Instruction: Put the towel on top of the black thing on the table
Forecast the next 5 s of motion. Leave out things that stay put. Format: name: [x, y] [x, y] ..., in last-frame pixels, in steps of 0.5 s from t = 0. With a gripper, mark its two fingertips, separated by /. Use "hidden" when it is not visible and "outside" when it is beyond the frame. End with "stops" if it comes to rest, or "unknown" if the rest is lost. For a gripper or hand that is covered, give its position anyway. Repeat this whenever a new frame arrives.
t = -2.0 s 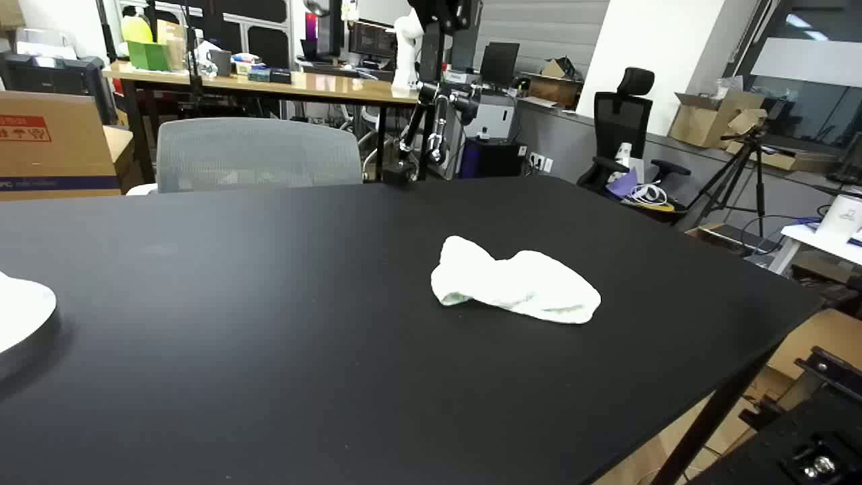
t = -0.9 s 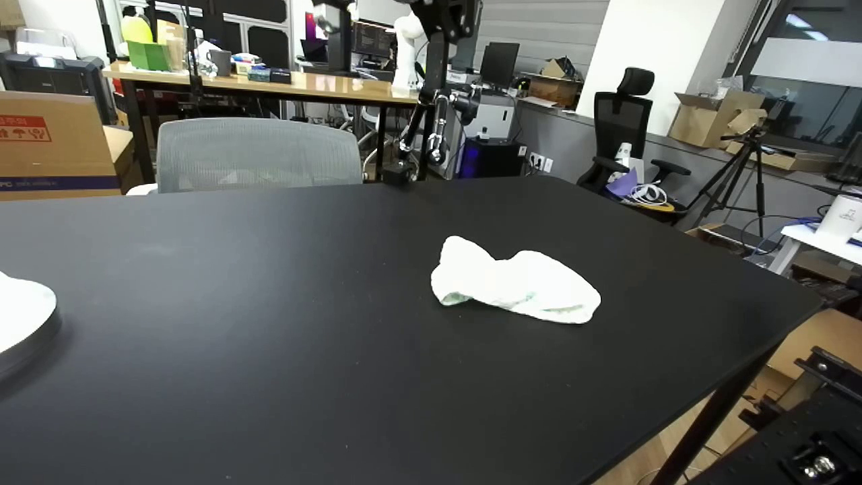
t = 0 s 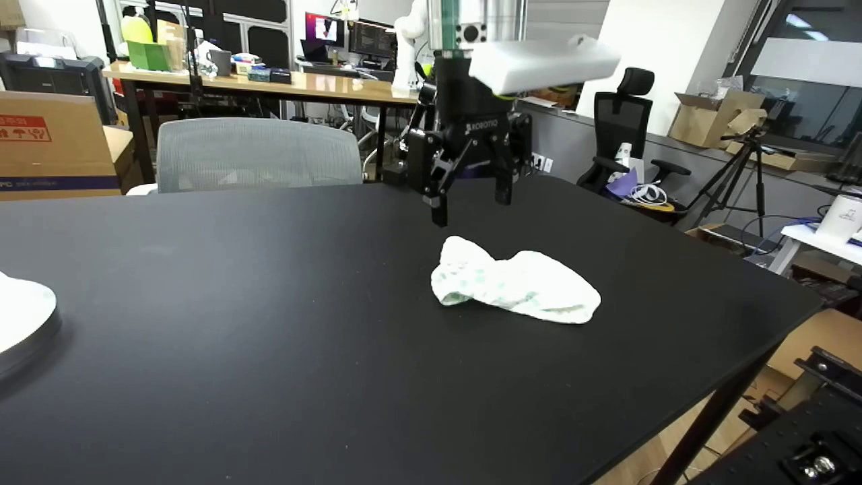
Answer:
gripper: [499, 203]/[442, 223] [502, 245]/[444, 259] [497, 257]/[435, 266] [496, 261]/[434, 268] [496, 261]/[434, 268] [504, 257]/[445, 265] [502, 267]/[457, 273] [478, 271]/[462, 273] [465, 270]/[464, 270] [482, 269]/[455, 272] [509, 269]/[454, 278]

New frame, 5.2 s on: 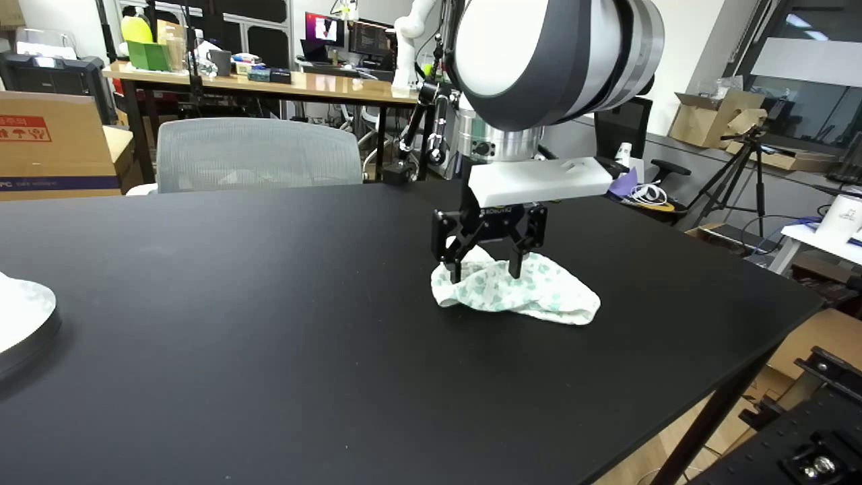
white towel with green pattern: [513, 286] [514, 287] [491, 276] [466, 264] [409, 205] [419, 137] [437, 119] [437, 129] [434, 143] [431, 157] [427, 166]
gripper: [511, 274]/[457, 283] [498, 286]/[474, 291] [480, 285]/[479, 285] [444, 220]/[443, 220] [427, 113]/[426, 113] [444, 32]/[443, 32] [479, 23]/[478, 23] [493, 48]/[492, 48] [492, 93]/[492, 92] [505, 127]/[504, 127] [514, 151]/[504, 147]

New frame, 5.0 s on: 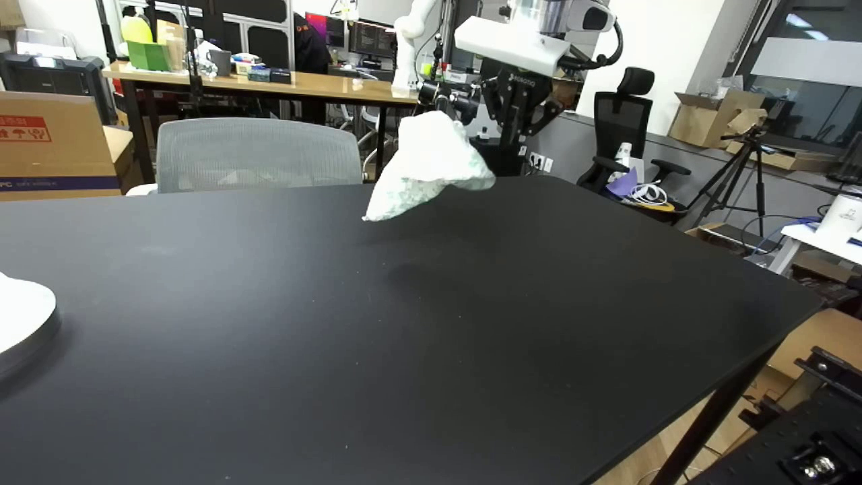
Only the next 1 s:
gripper: [514, 151]/[504, 147] [516, 157]/[478, 145] [523, 170]/[459, 166]

